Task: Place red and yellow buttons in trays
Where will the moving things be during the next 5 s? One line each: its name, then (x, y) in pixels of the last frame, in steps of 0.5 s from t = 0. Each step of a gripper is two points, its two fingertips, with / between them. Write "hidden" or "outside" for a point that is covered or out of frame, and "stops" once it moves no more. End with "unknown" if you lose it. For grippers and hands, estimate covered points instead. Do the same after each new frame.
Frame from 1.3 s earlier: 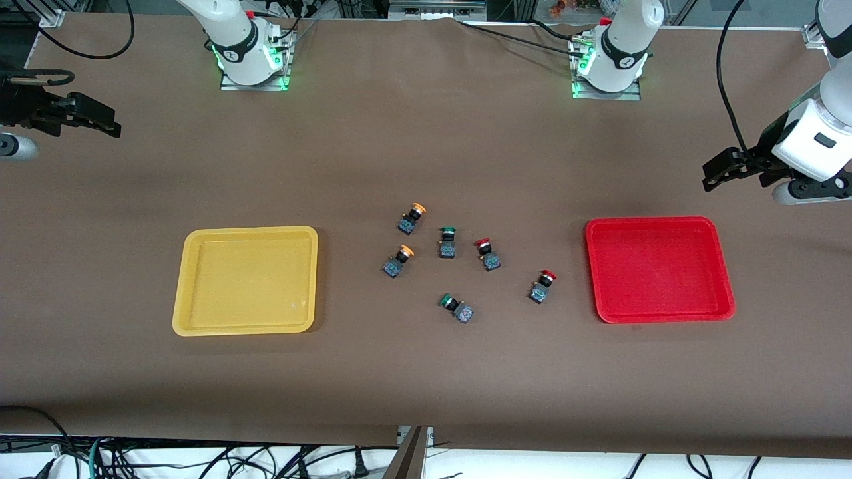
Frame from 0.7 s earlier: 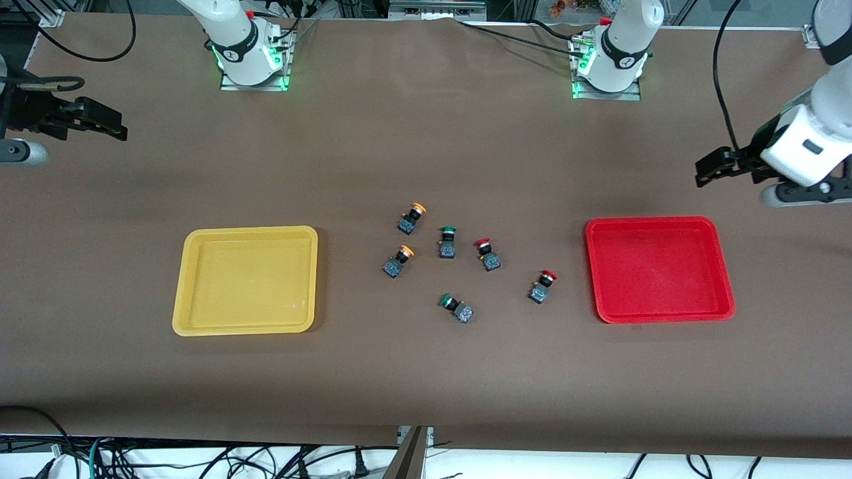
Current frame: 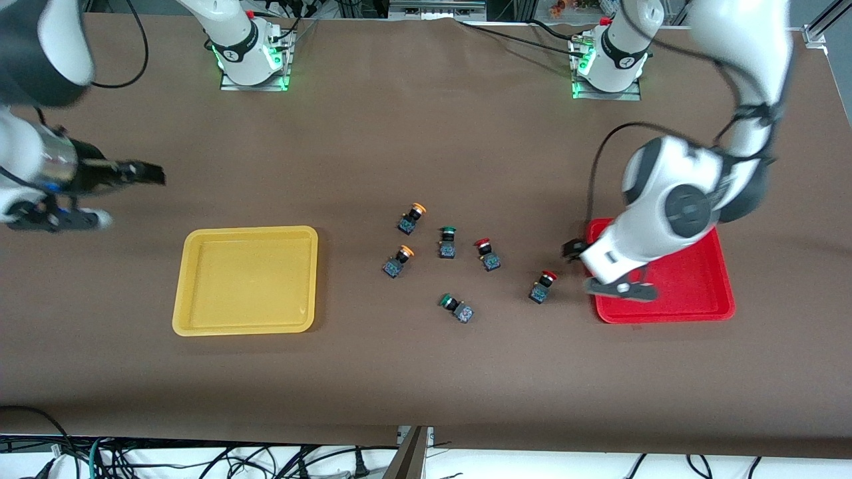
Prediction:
yellow-capped push button: (398, 261) (398, 261) (398, 261) (398, 261) (345, 258) (289, 258) (253, 259) (233, 259) stops
red-capped push button: (542, 286) hidden hidden hidden (630, 254) (630, 254) (630, 254) (630, 254) (630, 254) hidden (630, 254)
red-capped push button: (487, 254) (487, 254) (487, 254) (487, 254) (487, 254) hidden hidden hidden hidden hidden (662, 276)
robot's left gripper: (570, 259)/(610, 265) (525, 281)/(560, 292) (530, 283)/(551, 290) (574, 275)/(590, 278) (627, 248)/(644, 253) (579, 254)/(618, 260) (486, 271)/(519, 259) (478, 262)/(502, 252) (525, 258)/(541, 254) (642, 261)/(659, 263) (649, 263)/(683, 275)
robot's right gripper: (114, 180)/(163, 180) (256, 240)/(295, 254) (351, 257)/(378, 279) (376, 254)/(402, 274) (361, 263)/(373, 271) (241, 262)/(257, 265) (220, 258)/(237, 261) (283, 247)/(318, 259) (376, 223)/(406, 240) (395, 210)/(423, 225) (385, 224)/(398, 231)

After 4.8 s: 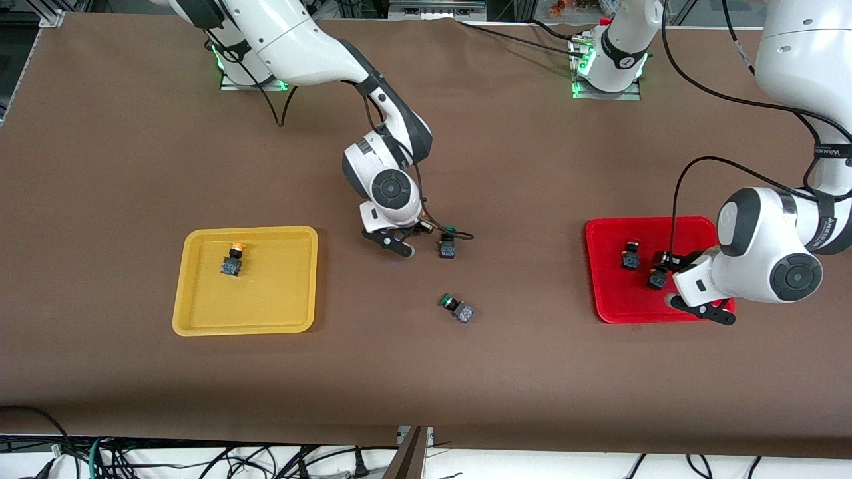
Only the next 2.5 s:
yellow-capped push button: hidden (317, 246) (281, 264) stops
robot's left gripper: (658, 261)/(682, 269) (675, 263)/(721, 278) (747, 218)/(808, 222) (718, 201)/(773, 202) (720, 188)/(774, 188) (717, 186)/(771, 186)
robot's right gripper: (401, 217)/(417, 225) (313, 243)/(329, 249) (264, 260)/(281, 265) (182, 241)/(224, 245) (110, 177)/(162, 181) (60, 123)/(119, 128)

